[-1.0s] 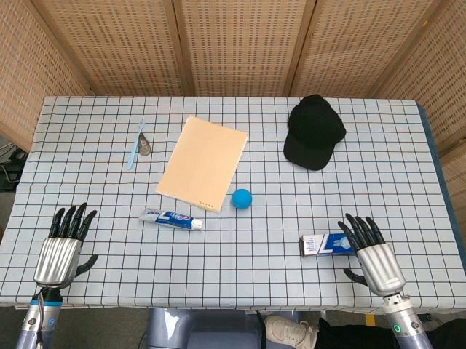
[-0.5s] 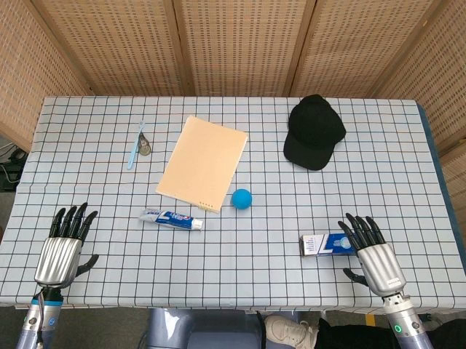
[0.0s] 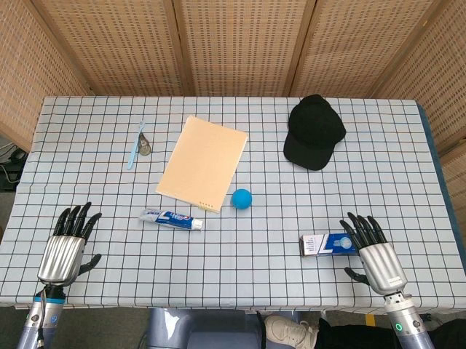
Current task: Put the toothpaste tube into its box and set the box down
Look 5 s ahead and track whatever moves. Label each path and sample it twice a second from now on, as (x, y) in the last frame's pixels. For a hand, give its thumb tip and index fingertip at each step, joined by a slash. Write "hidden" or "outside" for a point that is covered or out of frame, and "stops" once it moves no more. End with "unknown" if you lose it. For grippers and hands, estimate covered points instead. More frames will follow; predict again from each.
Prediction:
toothpaste tube: (171, 220) (171, 220) (171, 220) (171, 220) (172, 221) (167, 210) (152, 202) (149, 201) (151, 201) (158, 197) (174, 186)
blue and white toothpaste box: (335, 244) (335, 244) (335, 244) (335, 244) (335, 244) (335, 244) (335, 244) (335, 244) (328, 242) (307, 230) (280, 204)
left robot hand: (100, 255)/(100, 214) (131, 232)/(135, 204) (153, 226)/(160, 201) (161, 227)/(168, 205) (160, 227)/(167, 211) (155, 217)/(159, 201) (141, 209)/(143, 195) (139, 208)/(140, 194) (141, 209)/(142, 195) (147, 203)/(149, 190) (161, 190)/(164, 176)
right robot hand: (345, 268)/(341, 221) (346, 267)/(343, 219) (348, 266)/(346, 217) (349, 265)/(347, 216) (348, 265)/(346, 216) (345, 265)/(342, 218) (340, 262)/(333, 222) (344, 255)/(341, 223) (337, 253)/(338, 230) (315, 243)/(319, 221) (289, 218)/(292, 194)

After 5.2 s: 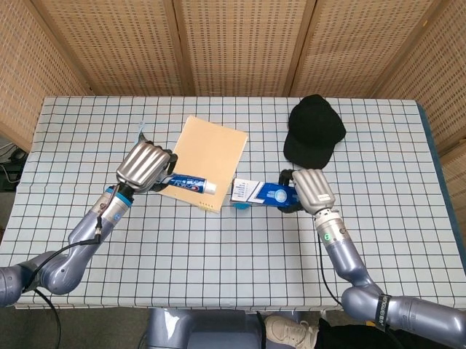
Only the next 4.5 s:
toothpaste tube: (180, 181) (190, 173) (202, 176) (219, 178) (239, 168) hidden hidden hidden hidden hidden
blue and white toothpaste box: (269, 194) (266, 190) (266, 193) (265, 192) (275, 186) (294, 163) (305, 183) (303, 209) (291, 229) (288, 236)
left robot hand: (167, 185)/(170, 171) (177, 176)/(182, 162) (189, 179)/(195, 165) (210, 180)/(219, 160) (250, 177)/(272, 130) (256, 159)/(280, 111) (212, 179)/(234, 138) (168, 201)/(185, 166) (139, 218)/(150, 183) (125, 228)/(133, 191)
right robot hand: (279, 208)/(282, 183) (275, 204)/(279, 179) (275, 207)/(279, 182) (273, 206)/(278, 181) (274, 199)/(282, 175) (292, 179)/(309, 156) (305, 198)/(317, 175) (307, 223)/(314, 201) (298, 242)/(300, 211) (298, 248)/(295, 201)

